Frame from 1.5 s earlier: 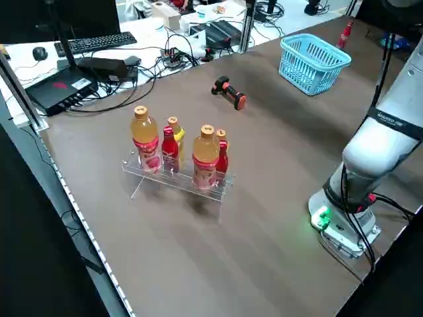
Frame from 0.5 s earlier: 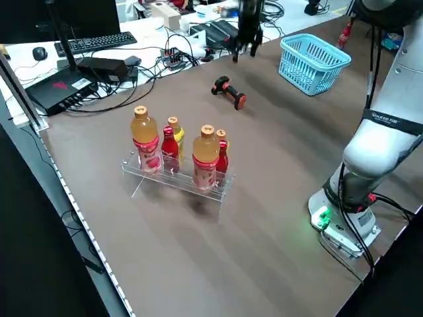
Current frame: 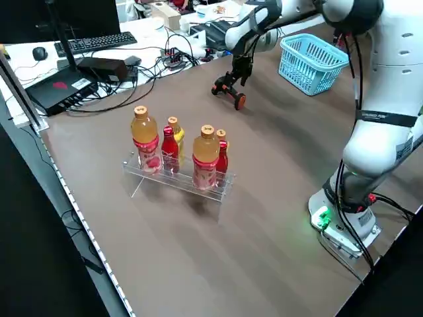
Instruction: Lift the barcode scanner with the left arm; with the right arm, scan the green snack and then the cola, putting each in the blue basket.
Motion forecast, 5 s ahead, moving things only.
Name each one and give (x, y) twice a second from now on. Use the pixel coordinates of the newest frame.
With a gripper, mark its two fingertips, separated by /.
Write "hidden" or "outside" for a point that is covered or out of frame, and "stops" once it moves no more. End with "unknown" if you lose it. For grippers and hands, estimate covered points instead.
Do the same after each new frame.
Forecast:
black and orange barcode scanner: (229, 92) (228, 92) (228, 92) (229, 90) (256, 62) (282, 34) (305, 9) hidden hidden hidden hidden
green snack packet: hidden hidden hidden hidden hidden hidden (332, 16) (328, 18) (324, 19) stops
left gripper: (227, 88)/(243, 85) (226, 90)/(239, 87) (225, 91)/(236, 88) (226, 91)/(235, 87) (252, 63)/(262, 59) (279, 34)/(288, 30) (302, 10)/(311, 6) outside outside outside outside
right gripper: outside outside outside outside outside outside (331, 14)/(338, 15) (325, 16)/(332, 17) (321, 18)/(328, 18) stops

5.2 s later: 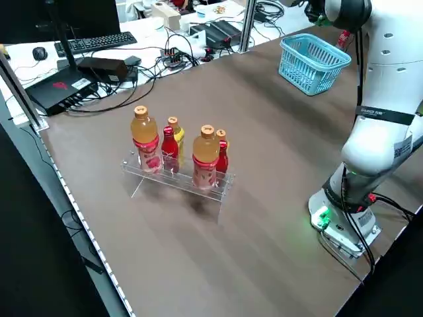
green snack packet: (324, 21) (322, 28) (318, 36) (304, 47) hidden hidden hidden hidden hidden hidden hidden
right gripper: (319, 20)/(327, 20) (318, 26)/(325, 26) (315, 33)/(322, 33) (303, 45)/(310, 46) (298, 46)/(308, 49) (299, 41)/(309, 43) (302, 33)/(313, 32) (304, 27)/(315, 24) stops

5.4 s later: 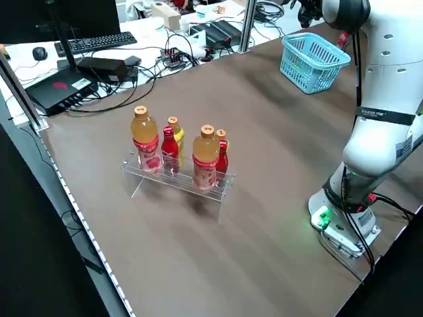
black and orange barcode scanner: hidden hidden hidden hidden hidden hidden hidden hidden (307, 18) (268, 42) (240, 66)
red cola bottle: (343, 40) hidden hidden hidden hidden hidden hidden hidden hidden hidden (324, 57)
left gripper: outside outside outside outside outside outside outside outside (301, 20)/(312, 17) (263, 44)/(273, 40) (234, 67)/(245, 64)
right gripper: (303, 27)/(314, 24) (303, 27)/(314, 23) (303, 27)/(313, 23) (307, 26)/(318, 24) (312, 24)/(323, 25) (315, 24)/(325, 27) (315, 24)/(325, 28) (316, 25)/(325, 29) (316, 28)/(326, 31) (320, 41)/(330, 43) (322, 48)/(332, 51)

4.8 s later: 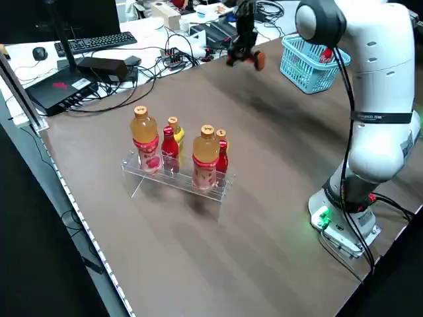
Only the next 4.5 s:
black and orange barcode scanner: (245, 57) (232, 81) (225, 95) stops
left gripper: (239, 58)/(250, 55) (227, 81)/(238, 78) (220, 89)/(232, 85) (221, 73)/(234, 71) (222, 57)/(237, 57) (222, 49)/(239, 49) outside outside outside outside

